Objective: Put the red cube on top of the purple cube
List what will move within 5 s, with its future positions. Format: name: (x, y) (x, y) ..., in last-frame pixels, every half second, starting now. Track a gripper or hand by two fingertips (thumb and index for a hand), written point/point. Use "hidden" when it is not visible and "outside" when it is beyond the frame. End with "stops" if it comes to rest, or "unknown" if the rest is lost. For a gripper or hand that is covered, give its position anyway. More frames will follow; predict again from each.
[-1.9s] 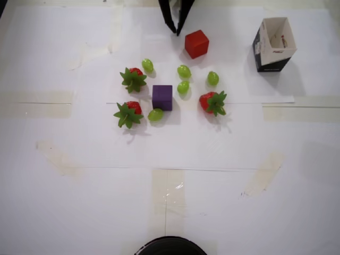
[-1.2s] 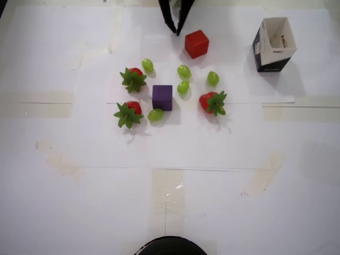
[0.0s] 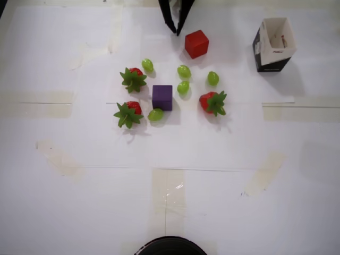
black robot gripper: (175, 32)/(177, 36) (175, 34)/(178, 37) (177, 33)/(180, 36) outside (191, 4)/(195, 6) (195, 22)/(206, 18) (187, 37)/(209, 29) (180, 50)/(209, 39) (177, 56)/(206, 44) (181, 57)/(205, 45) (184, 56)/(204, 45)

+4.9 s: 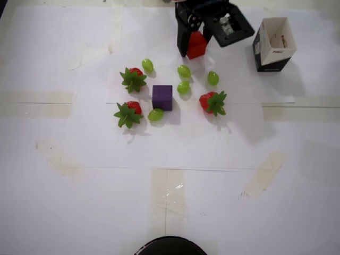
red cube: (195, 45) (197, 43) (193, 35) (179, 39) (166, 61) (161, 73) (161, 77) (160, 82) (160, 85) stops
black robot gripper: (183, 57)/(204, 46) (186, 53)/(205, 43) (181, 45)/(202, 35) (165, 49)/(188, 42) (152, 71)/(177, 66) (147, 83)/(172, 80) (147, 87)/(172, 84) (146, 90)/(171, 88) (145, 93)/(171, 91) (137, 93)/(171, 92) (129, 93)/(171, 92)

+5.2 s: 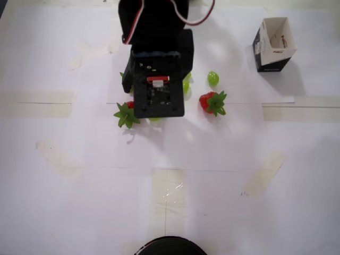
red cube: (158, 88) (158, 88) (158, 88) (158, 88) (158, 88) (158, 88) (158, 88) (158, 88) hidden (159, 90) (164, 92)
purple cube: hidden hidden (162, 98) (162, 98) (162, 98) (162, 98) (162, 98) (162, 98) hidden (200, 48) (200, 48)
green grape: (155, 115) (155, 115) (155, 115) (155, 115) (155, 115) (155, 115) (155, 115) (158, 115) (166, 114) (178, 111) (185, 111)
black robot gripper: (127, 92)/(171, 92) (134, 92)/(186, 91) (126, 78)/(188, 78) (137, 24)/(200, 30) (172, 9)/(194, 9) (178, 15)/(181, 18) (176, 21)/(180, 24) outside (176, 23)/(179, 25) (176, 25)/(179, 28) (176, 27)/(178, 29)
human hand: outside outside outside outside outside outside outside (193, 75)/(166, 92) (198, 59)/(179, 75) (170, 95)/(147, 103) outside

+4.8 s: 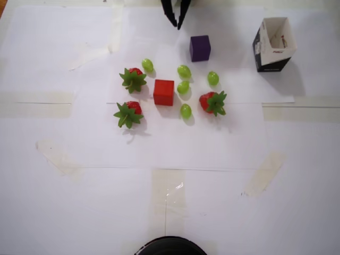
red cube: (164, 92) (164, 92) (164, 92) (164, 92) (164, 92) (166, 93) (169, 93) (168, 94) (165, 91) (163, 84) (174, 55)
black robot gripper: (176, 27)/(178, 29) outside outside outside outside (151, 77)/(184, 77) (158, 93)/(185, 92) (156, 95)/(180, 95) (153, 93)/(177, 93) (151, 86)/(175, 86) (160, 61)/(185, 59)

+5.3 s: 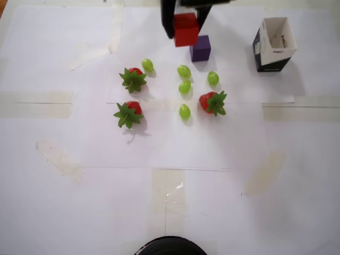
red cube: (186, 30) (192, 18) (203, 28) (204, 31) (205, 35) stops
black robot gripper: (171, 38)/(197, 34) (177, 25)/(201, 20) (190, 35)/(213, 29) (191, 39)/(214, 33) (193, 43)/(215, 37) (193, 45)/(216, 38) (183, 46)/(217, 43) (179, 45)/(218, 44) outside outside outside

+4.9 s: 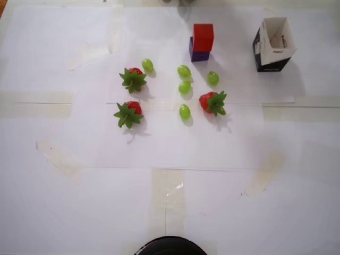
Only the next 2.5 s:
black robot gripper: outside outside (175, 25)/(178, 27) (169, 40)/(171, 43) (167, 40)/(170, 43) (167, 38)/(170, 41)

